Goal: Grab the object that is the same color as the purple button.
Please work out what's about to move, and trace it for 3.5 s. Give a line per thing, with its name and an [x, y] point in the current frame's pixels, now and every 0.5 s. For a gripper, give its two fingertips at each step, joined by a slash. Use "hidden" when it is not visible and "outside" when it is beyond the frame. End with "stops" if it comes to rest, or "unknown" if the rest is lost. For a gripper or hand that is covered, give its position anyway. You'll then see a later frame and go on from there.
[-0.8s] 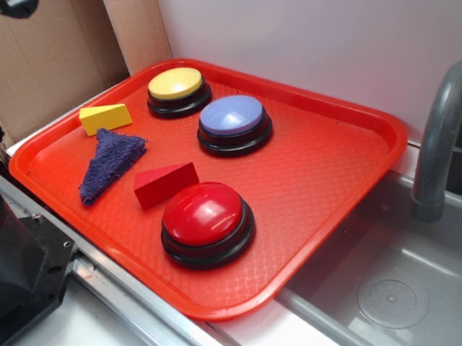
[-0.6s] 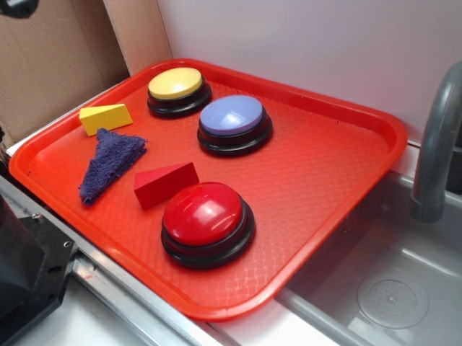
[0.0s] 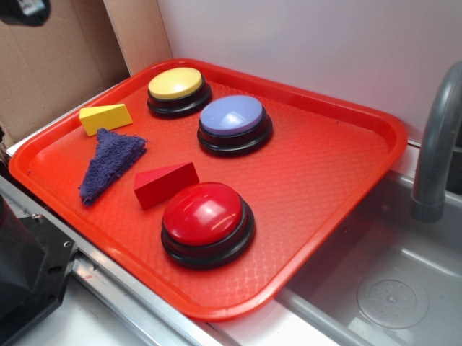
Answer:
purple cloth: [110, 162] [110, 162] [110, 162] [110, 162] [108, 163] [105, 159] [108, 127] [119, 80]
robot's right gripper: outside/[38, 24] [32, 78]/[86, 75] [56, 138]/[107, 131] [76, 174]/[126, 166] [90, 183]/[132, 176] [95, 182]/[121, 176] [96, 139]/[116, 136] [111, 81]/[132, 79]

